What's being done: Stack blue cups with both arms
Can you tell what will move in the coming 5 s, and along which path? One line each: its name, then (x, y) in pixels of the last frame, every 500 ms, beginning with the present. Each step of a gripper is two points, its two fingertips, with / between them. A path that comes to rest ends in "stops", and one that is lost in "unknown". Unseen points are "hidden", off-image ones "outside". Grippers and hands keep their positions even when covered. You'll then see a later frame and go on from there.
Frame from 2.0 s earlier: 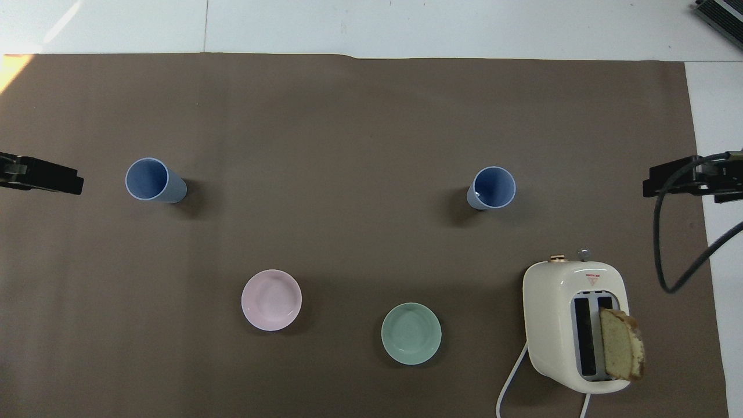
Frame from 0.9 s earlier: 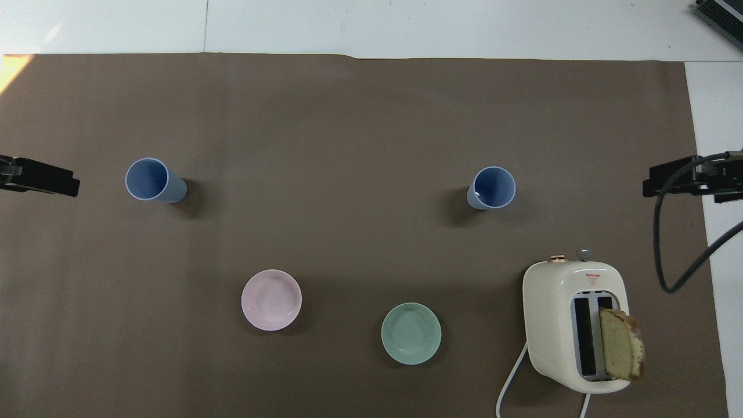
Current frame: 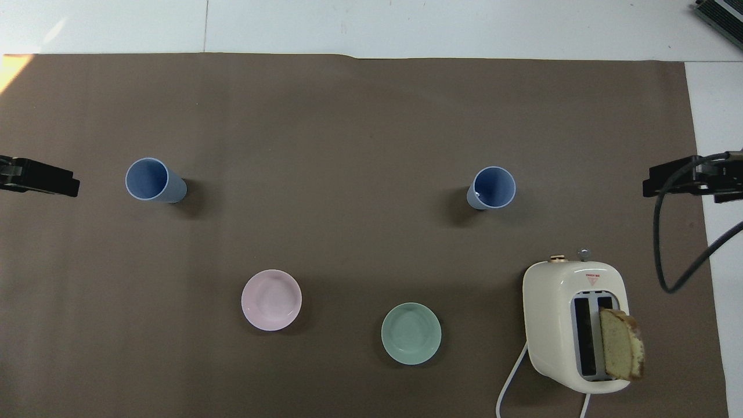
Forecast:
blue cup: (156, 181) (156, 181) (156, 181) (156, 181) (156, 181) (156, 181) (156, 181) (156, 181) (156, 181) (157, 181) (196, 173)
robot's left gripper: (70, 187)/outside (70, 187)/outside (70, 187)/outside (70, 187)/outside (58, 185)/outside (87, 189)/(28, 185) (127, 196)/(77, 194) (143, 189)/(97, 187) (146, 180)/(101, 179) (144, 180)/(122, 180) (159, 166)/(157, 166)

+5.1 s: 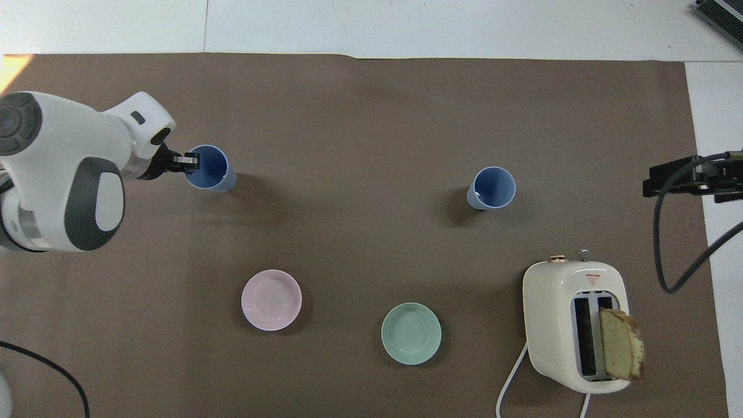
blue cup: (210, 170) (244, 172) (329, 210) (350, 221) stops
blue cup: (491, 188) (491, 188) (491, 188) (491, 188) (491, 188) (491, 188) (491, 188) (491, 188) (492, 188) (480, 172) (420, 174)
robot's left gripper: (188, 166)/(186, 166) (306, 190)/(304, 190) (337, 216)/(325, 217) (333, 188)/(288, 193) (220, 150)/(165, 151) (133, 149)/(73, 145) (109, 180)/(47, 176) (94, 187)/(31, 183) (87, 189)/(23, 186) (78, 193)/(12, 189) (77, 193)/(10, 190)
robot's right gripper: (716, 193)/(648, 189) (716, 193)/(648, 189) (716, 193)/(648, 189) (714, 192)/(647, 187) (632, 187)/(575, 186) (572, 187)/(526, 187) (545, 188)/(503, 189) (524, 194)/(492, 195) (506, 191)/(504, 191) (495, 178)/(493, 178) (442, 182)/(440, 182)

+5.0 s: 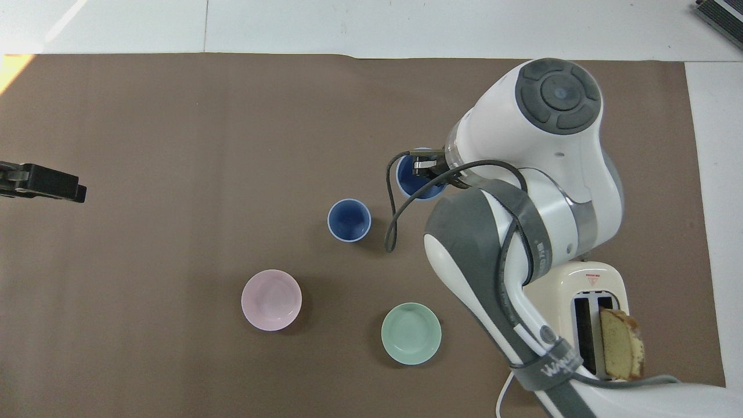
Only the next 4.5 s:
blue cup: (420, 174) (372, 183) (353, 193) (350, 210) (349, 216) stops
robot's right gripper: (443, 182)/(440, 182) (388, 193)/(385, 193) (377, 203)/(375, 203) (373, 218)/(370, 218) (370, 220)/(368, 220) (387, 219)/(351, 218) (426, 206)/(375, 204) (542, 179)/(482, 168) (618, 177)/(555, 166) (665, 174)/(601, 166)

